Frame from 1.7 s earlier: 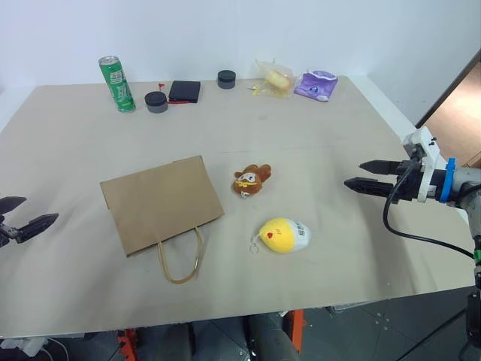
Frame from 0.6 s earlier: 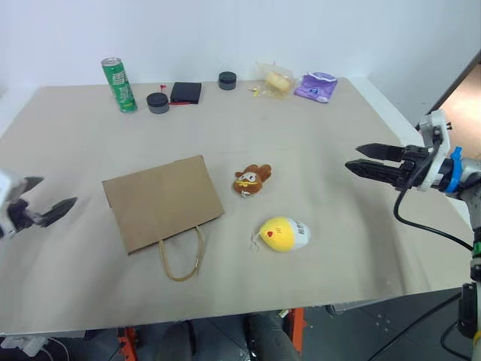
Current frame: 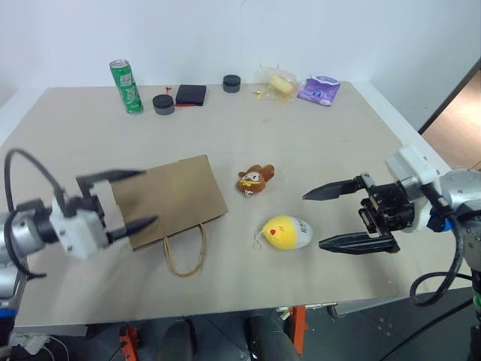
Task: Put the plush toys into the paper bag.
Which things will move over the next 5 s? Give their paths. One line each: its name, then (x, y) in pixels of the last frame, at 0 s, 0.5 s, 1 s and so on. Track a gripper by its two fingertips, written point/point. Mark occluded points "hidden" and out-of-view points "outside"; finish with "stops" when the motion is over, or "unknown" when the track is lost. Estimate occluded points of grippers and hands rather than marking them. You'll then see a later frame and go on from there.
brown paper bag: (169, 202) (171, 201) (172, 200) (172, 200) (172, 199) (173, 194) (174, 190) (169, 184) (166, 174) (171, 180) (172, 180)
yellow and white plush toy: (287, 232) (288, 231) (289, 231) (289, 231) (289, 231) (274, 227) (262, 224) stops
left gripper: (147, 171)/(159, 217) (163, 214)/(167, 253) (176, 236)/(175, 270) (186, 233)/(184, 261) (193, 235)/(192, 238) (193, 201)/(194, 204) (190, 168)/(192, 171) (164, 126)/(168, 129) (138, 86)/(143, 89) (158, 123)/(162, 126) (160, 124)/(164, 127)
right gripper: (302, 198)/(319, 244) (300, 202)/(313, 247) (299, 205)/(308, 249) (298, 204)/(307, 248) (297, 199)/(304, 242) (240, 191)/(241, 212) (194, 188)/(192, 193) (194, 203)/(192, 207) (199, 199)/(196, 205) (222, 161)/(208, 182) (252, 192)/(245, 211)

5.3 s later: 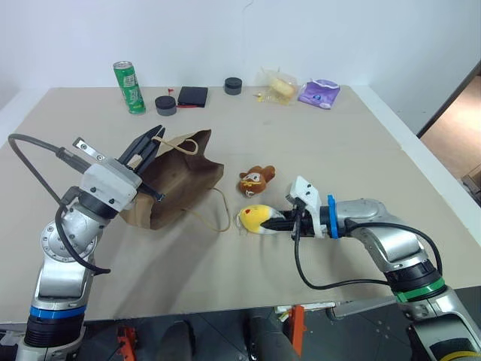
brown paper bag: (171, 180) (170, 179) (172, 175) (172, 180) (173, 181) (171, 177) (171, 176) (162, 168) (178, 176) stops
yellow and white plush toy: (262, 220) (216, 176) (179, 168) (169, 183) (169, 188) (167, 186) (166, 186) (159, 176) (173, 183) stops
brown plush toy: (255, 180) (255, 180) hidden (255, 180) (249, 177) (222, 164) (185, 178) (169, 174) (197, 187) (197, 188) (200, 185)
right gripper: (263, 212)/(260, 225) (216, 173)/(213, 183) (171, 168)/(168, 178) (248, 166)/(236, 184) (255, 171)/(250, 180) (232, 162)/(229, 168) (192, 176)/(189, 180) (177, 172)/(173, 178) (218, 176)/(210, 212) (212, 220)/(207, 256) (215, 224)/(213, 228)

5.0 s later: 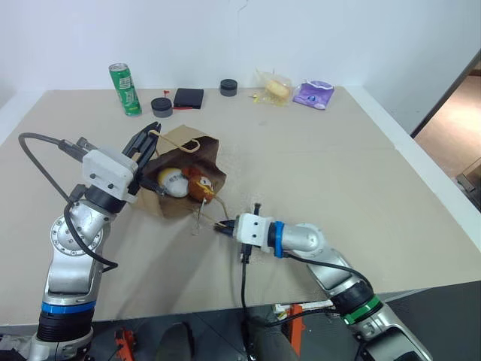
brown paper bag: (177, 174) (182, 178) (186, 183) (187, 184) (188, 183) (186, 181) (192, 180) (210, 190) (215, 204) (220, 218) (222, 227)
yellow and white plush toy: (174, 183) (191, 183) (192, 190) (190, 190) hidden hidden hidden hidden hidden hidden (215, 227)
brown plush toy: (200, 185) (201, 161) (204, 166) (201, 167) (202, 166) hidden hidden hidden hidden hidden (245, 222)
left gripper: (157, 122)/(161, 124) (153, 119)/(156, 122) (138, 126)/(151, 132) (138, 154)/(161, 162) (144, 187)/(171, 203) (153, 191)/(187, 203) (174, 196)/(179, 196) (181, 203)/(185, 205) (152, 187)/(163, 196) (123, 171)/(140, 186) (106, 161)/(127, 180)
right gripper: (215, 224)/(213, 228) (218, 165)/(217, 169) (220, 120)/(206, 165) (228, 180)/(225, 191) (197, 197)/(196, 201) (180, 190)/(180, 193) (189, 174)/(187, 178) (306, 141)/(317, 173) (317, 139)/(321, 169) (327, 138)/(325, 165) (334, 138)/(327, 163)

